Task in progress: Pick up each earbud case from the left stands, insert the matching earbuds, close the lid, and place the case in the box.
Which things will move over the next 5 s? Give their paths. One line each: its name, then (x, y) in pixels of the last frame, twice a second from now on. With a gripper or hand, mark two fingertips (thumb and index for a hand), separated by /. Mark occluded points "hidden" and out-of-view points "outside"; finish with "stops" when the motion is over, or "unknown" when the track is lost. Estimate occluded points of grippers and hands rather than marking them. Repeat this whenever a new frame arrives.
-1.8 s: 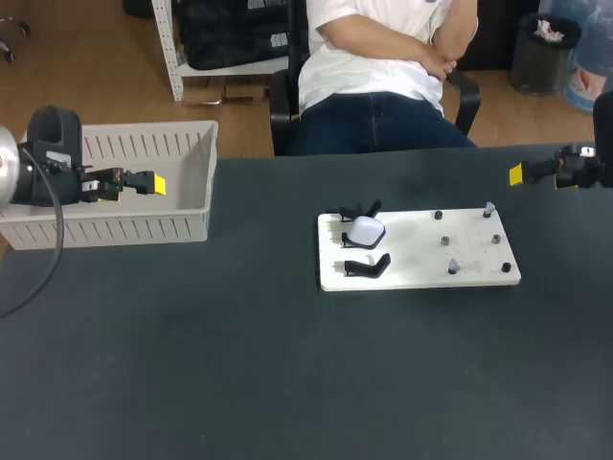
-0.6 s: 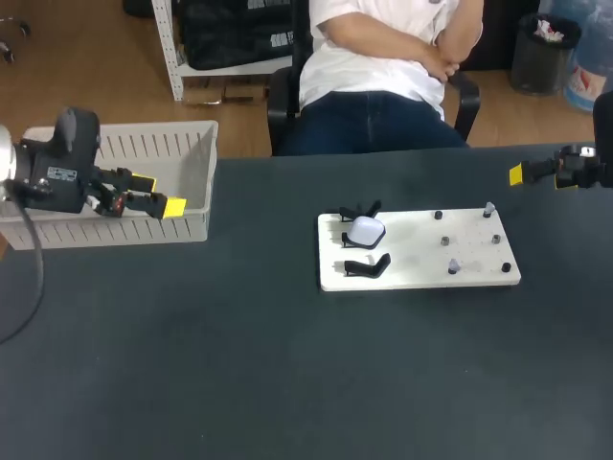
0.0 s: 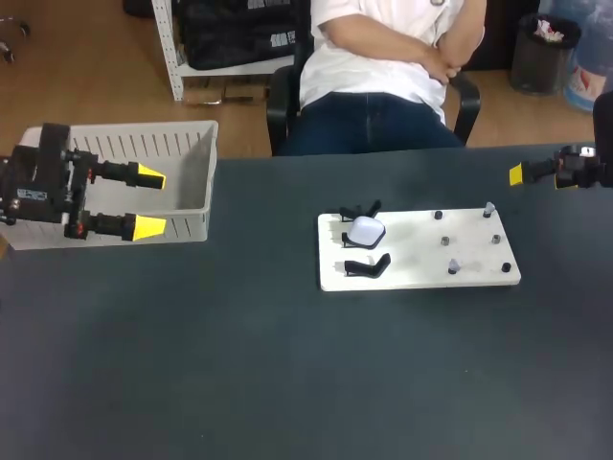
human hand: (441, 53)/(461, 69) (436, 50)/(456, 65) (434, 49)/(455, 64) (438, 52)/(459, 68) (446, 61)/(467, 81) (448, 66)/(470, 90) (446, 61)/(467, 83) (437, 51)/(456, 68) (424, 44)/(443, 58) (422, 42)/(441, 55) (435, 49)/(455, 65)
robot's left gripper: (164, 182)/(164, 223) (181, 191)/(183, 233) (236, 197)/(237, 242) (278, 210)/(277, 254) (283, 210)/(282, 253) (303, 209)/(305, 249) (326, 220)/(331, 258) (334, 217)/(340, 255) (346, 217)/(353, 254) (356, 220)/(363, 255) (363, 222)/(369, 250)

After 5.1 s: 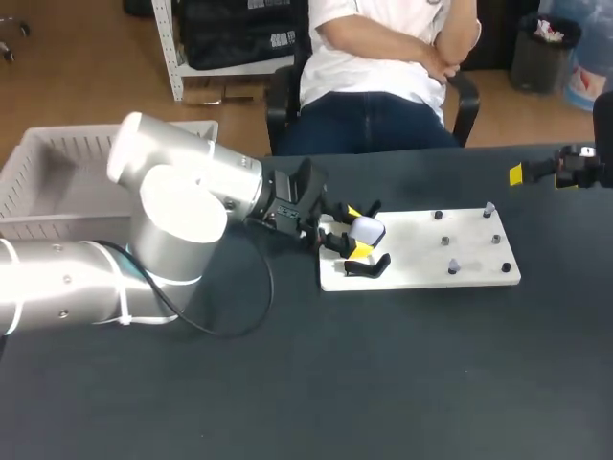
lavender earbud case: (366, 231) (366, 231) (366, 231) (366, 228) (365, 218) (363, 208) (376, 186) (404, 178) (414, 182) (403, 177) (393, 170)
human hand: (439, 51)/(459, 67) (448, 61)/(470, 83) (448, 62)/(469, 84) (442, 54)/(462, 73) (431, 48)/(451, 64) (420, 41)/(440, 55) (429, 46)/(448, 60) (443, 55)/(464, 74) (448, 62)/(469, 86) stops
robot's left gripper: (363, 223)/(369, 250) (367, 228)/(371, 246) (367, 229)/(371, 246) (366, 231)/(369, 243) (366, 231)/(368, 240) (364, 214)/(366, 223) (378, 191)/(380, 201) (406, 182)/(408, 193) (416, 185)/(418, 197) (419, 190)/(420, 201) (398, 176)/(399, 186)
robot's right gripper: (515, 180)/(557, 183) (515, 180)/(557, 183) (515, 180)/(557, 183) (515, 180)/(557, 183) (515, 180)/(557, 183) (514, 180)/(557, 183) (486, 185)/(527, 183) (443, 191)/(481, 188) (433, 194)/(469, 191) (440, 183)/(474, 180) (470, 182)/(511, 174)

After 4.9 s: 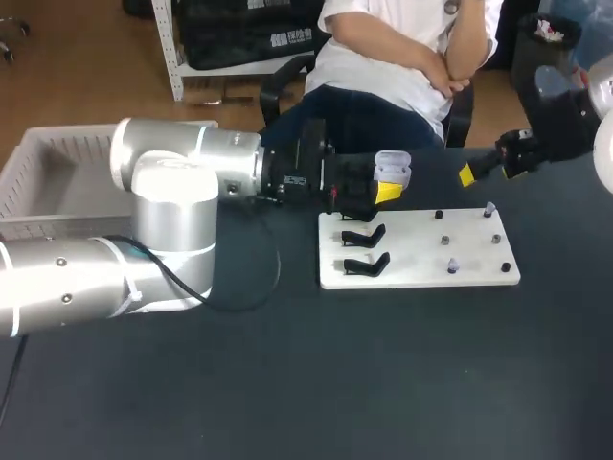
human hand: (448, 60)/(469, 82) (448, 60)/(469, 82) (448, 60)/(469, 82) (448, 60)/(469, 82) (448, 60)/(469, 82) (448, 60)/(469, 82) (448, 60)/(469, 82) (448, 60)/(469, 82) (448, 60)/(469, 81) (441, 54)/(461, 71) (436, 50)/(456, 65)
robot's right gripper: (464, 180)/(504, 175) (480, 190)/(527, 179) (483, 196)/(535, 181) (488, 211)/(542, 191) (477, 225)/(530, 205) (482, 219)/(516, 204) (487, 214)/(510, 203) (487, 219)/(510, 208) (483, 215)/(503, 206) (485, 217)/(502, 208) (485, 215)/(497, 209)

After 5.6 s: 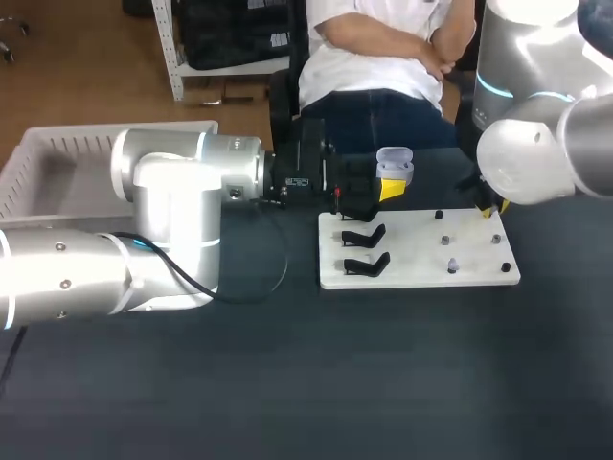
lavender earbud: (492, 208) (496, 201) (499, 186) (501, 174) (490, 166) (483, 164) (473, 161) (448, 157) (423, 154) (409, 153) (407, 156)
human hand: (434, 49)/(454, 64) (441, 54)/(462, 72) (447, 60)/(468, 82) (449, 62)/(470, 84) (447, 59)/(468, 80) stops
robot's right gripper: (487, 215)/(500, 209) (490, 211)/(497, 208) (496, 191)/(505, 188) (496, 176)/(507, 173) (485, 172)/(496, 172) (479, 167)/(490, 171) (481, 171)/(492, 175) (445, 159)/(456, 162) (425, 158)/(436, 161) (407, 157)/(418, 159) (402, 160)/(413, 162)

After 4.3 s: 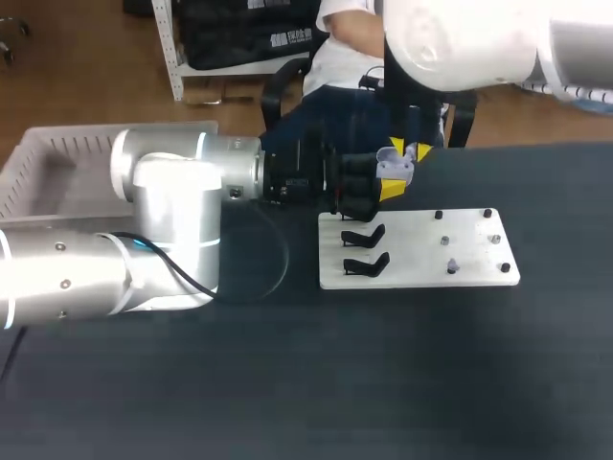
lavender earbud: (410, 152) (408, 155) (405, 158) (403, 160) (404, 162) stops
robot's right gripper: (410, 155)/(421, 158) (402, 158)/(413, 160) (402, 162)/(413, 164) (403, 164)/(414, 166) (404, 164)/(415, 166) (404, 169)/(415, 171) (399, 168)/(417, 171) (395, 163)/(414, 166) (392, 169)/(416, 173) (402, 173)/(427, 178) (400, 175)/(431, 181)

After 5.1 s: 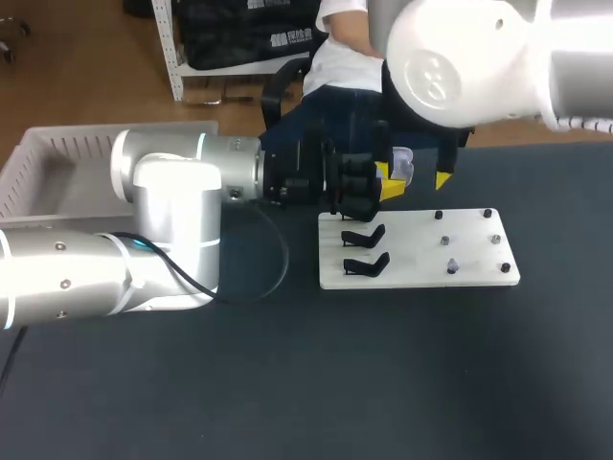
robot's right gripper: (395, 177)/(438, 184) (403, 200)/(472, 210) (409, 202)/(478, 216) (429, 217)/(495, 237) (441, 243)/(501, 271) (434, 265)/(494, 284) (434, 264)/(483, 280) (437, 269)/(472, 282) (441, 272)/(466, 282) (444, 270)/(465, 277) (448, 270)/(463, 276)

